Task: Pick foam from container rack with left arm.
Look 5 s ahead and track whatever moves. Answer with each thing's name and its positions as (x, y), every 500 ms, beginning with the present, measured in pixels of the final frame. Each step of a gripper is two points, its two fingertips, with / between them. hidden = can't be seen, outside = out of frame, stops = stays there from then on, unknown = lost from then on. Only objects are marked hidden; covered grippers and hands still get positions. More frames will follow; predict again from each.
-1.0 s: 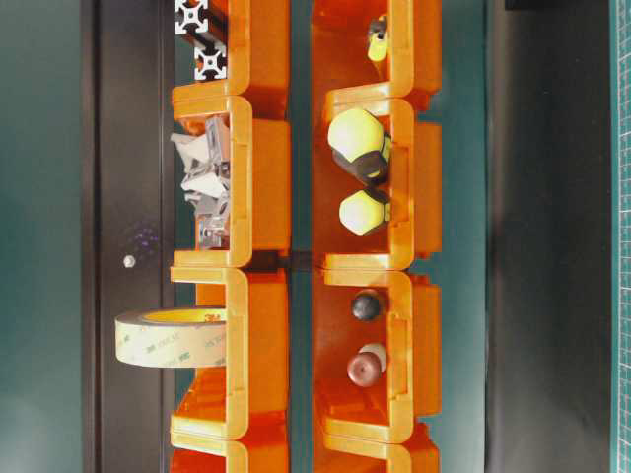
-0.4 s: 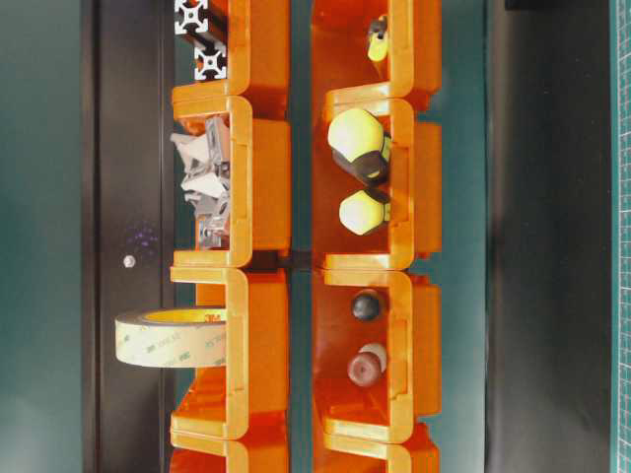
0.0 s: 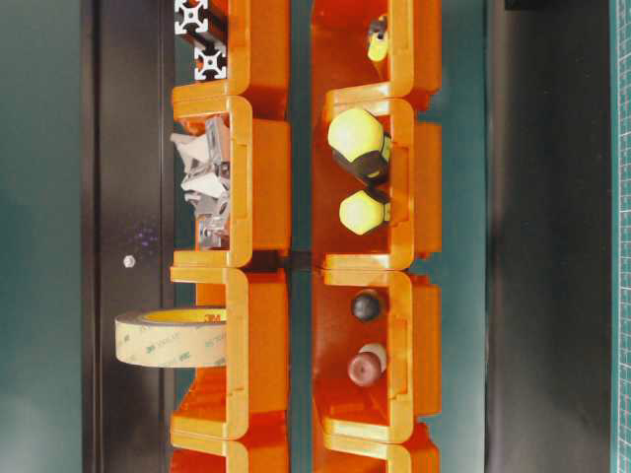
roll of 3M foam tape: (191, 337) (191, 337) (191, 336) (189, 336) (185, 337) (182, 337) (59, 318) (84, 363) (341, 368) (465, 371) (474, 380)
black robot gripper: outside (61, 413)/(138, 471) (62, 344)/(142, 402) (75, 301)/(143, 355) (97, 295)/(142, 343) (119, 289)/(141, 332) outside outside (360, 400)/(375, 418) (505, 399)/(522, 417) (514, 405)/(531, 423)

